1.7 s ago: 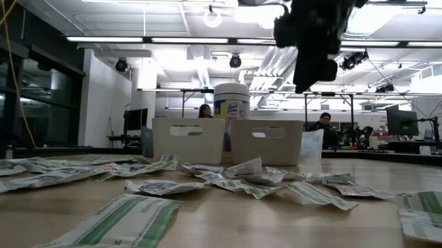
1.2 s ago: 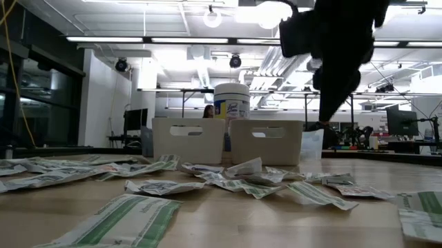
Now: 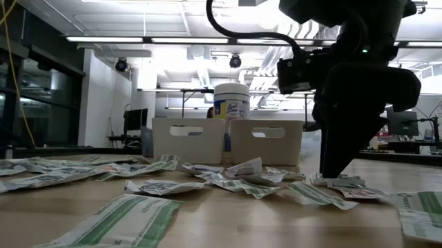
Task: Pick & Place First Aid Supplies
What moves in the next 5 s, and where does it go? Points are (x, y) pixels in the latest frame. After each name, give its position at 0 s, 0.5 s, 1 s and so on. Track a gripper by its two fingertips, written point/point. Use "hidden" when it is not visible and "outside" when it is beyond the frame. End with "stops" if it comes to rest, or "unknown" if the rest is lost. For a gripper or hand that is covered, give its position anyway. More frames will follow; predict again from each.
green and white bandage packet: (336, 180) (331, 176) (328, 156) (313, 103) (290, 67) (290, 79) (288, 97) (280, 115) (280, 119) hidden hidden
robot's left gripper: outside outside outside outside outside outside outside outside (125, 28)/(122, 21) (129, 50)/(127, 45) (130, 50)/(128, 45)
robot's right gripper: (345, 198)/(338, 190) (344, 195)/(344, 193) (345, 171)/(345, 171) (313, 81)/(313, 81) (296, 56)/(296, 56) (297, 75)/(297, 75) (292, 93)/(292, 93) (282, 116)/(282, 116) (281, 115)/(281, 115) (286, 119)/(286, 119) (287, 128)/(289, 130)

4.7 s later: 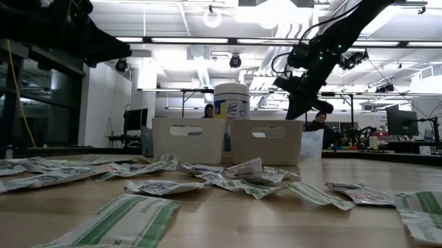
green and white bandage packet: (424, 214) (424, 214) (424, 214) (424, 214) (424, 214) (424, 214) (424, 214) (428, 198) (430, 193) (427, 197) (423, 205)
robot's left gripper: (130, 50)/(128, 46) (130, 50)/(128, 45) (129, 48)/(126, 43) (129, 47)/(125, 41) (127, 47)/(122, 42) (125, 47)/(119, 42) (124, 53)/(117, 47) (121, 60)/(114, 55) stops
robot's right gripper: (287, 121)/(287, 121) (288, 129)/(294, 131) (287, 111)/(296, 117) (284, 84)/(290, 93) (309, 54)/(315, 72) (388, 50)/(382, 81) outside/(439, 166) outside/(438, 206) outside/(429, 209) outside/(428, 209) outside/(427, 208)

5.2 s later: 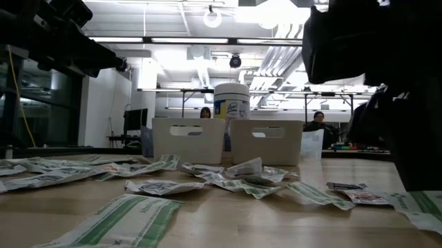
green and white bandage packet: (421, 208) (427, 213) (434, 218) (435, 201) (436, 185) (379, 138) (321, 90) (264, 43) hidden hidden hidden
robot's left gripper: (120, 60)/(113, 54) (118, 63)/(111, 57) (118, 63)/(111, 57) (118, 63)/(111, 57) (118, 62)/(110, 56) (116, 66)/(108, 60) (116, 67)/(108, 61) (116, 67)/(108, 61) stops
robot's right gripper: outside/(420, 205) outside outside outside outside (373, 117)/(373, 117) (260, 43)/(260, 43) (282, 39)/(282, 39) (303, 78)/(303, 78) (292, 109)/(292, 109) (295, 123)/(295, 123)

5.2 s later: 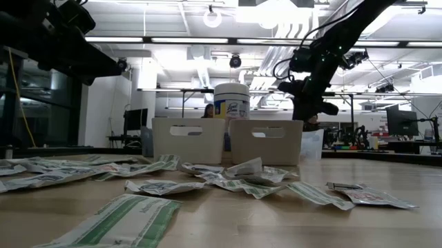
red and white ointment packet: (369, 196) (369, 196) (369, 196) (369, 196) (369, 196) (369, 196) (367, 195) (364, 194) (356, 193) (348, 192) (358, 192)
robot's left gripper: (120, 70)/(115, 63) (121, 71)/(117, 65) (121, 71)/(117, 64) (118, 71)/(113, 64) (116, 72)/(109, 65) (113, 70)/(106, 62) (112, 70)/(105, 62) (113, 70)/(105, 62) (113, 70)/(105, 62) (113, 72)/(105, 64) (110, 76)/(103, 69)
robot's right gripper: (294, 125)/(296, 126) (284, 98)/(289, 105) (289, 55)/(289, 68) (302, 43)/(313, 60) (333, 57)/(357, 76) (340, 132)/(364, 149) (331, 126)/(322, 138) (364, 165)/(346, 166) (374, 221)/(360, 212) (376, 220)/(375, 219) (402, 228)/(376, 219)

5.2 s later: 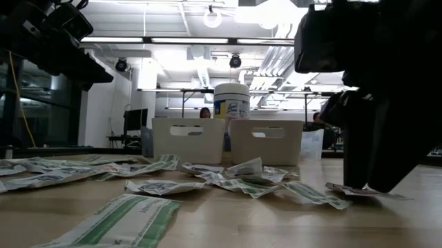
red and white ointment packet: (364, 192) (366, 196) (351, 194) (327, 153) (282, 104) (248, 91) (224, 81) (208, 50) (203, 34) (200, 32) (198, 30)
robot's left gripper: (110, 76)/(102, 70) (110, 77)/(102, 70) (109, 80)/(100, 73) (109, 80)/(101, 73) (109, 80)/(101, 73) (109, 79)/(101, 72) (117, 73)/(111, 66) (144, 43)/(142, 37) (172, 36)/(175, 23) (188, 37)/(195, 24) (190, 36)/(195, 24)
robot's right gripper: (396, 238)/(369, 225) (383, 234)/(368, 224) (367, 228)/(367, 228) (351, 168)/(351, 168) (292, 95)/(292, 95) (266, 97)/(266, 97) (231, 89)/(231, 89) (218, 50)/(218, 50) (214, 39)/(214, 39) (212, 38)/(212, 38) (208, 34)/(208, 34)

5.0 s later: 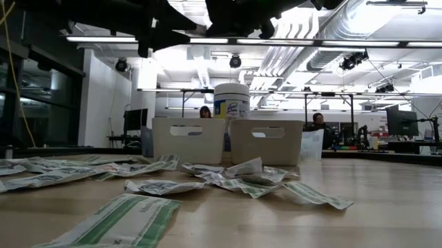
red and white ointment packet: (198, 30) (196, 32) (195, 34) (193, 46) (180, 82) hidden hidden hidden hidden hidden hidden
robot's left gripper: (190, 36)/(195, 24) (192, 31)/(193, 29) (192, 31)/(192, 31) (190, 40)/(190, 40) (180, 84)/(180, 84) (178, 108)/(178, 108) (182, 120)/(182, 120) (179, 122)/(182, 119) (176, 91)/(178, 88) (158, 42)/(158, 39) (126, 13)/(123, 9)
robot's right gripper: (208, 34)/(208, 34) (207, 34)/(207, 34) (205, 39)/(205, 39) (222, 18)/(229, 23) (252, 9)/(259, 15) (257, 18)/(264, 24) (257, 17)/(264, 24) (258, 19)/(266, 26) (258, 22)/(265, 29) (257, 18)/(262, 27) (237, 6)/(243, 19)

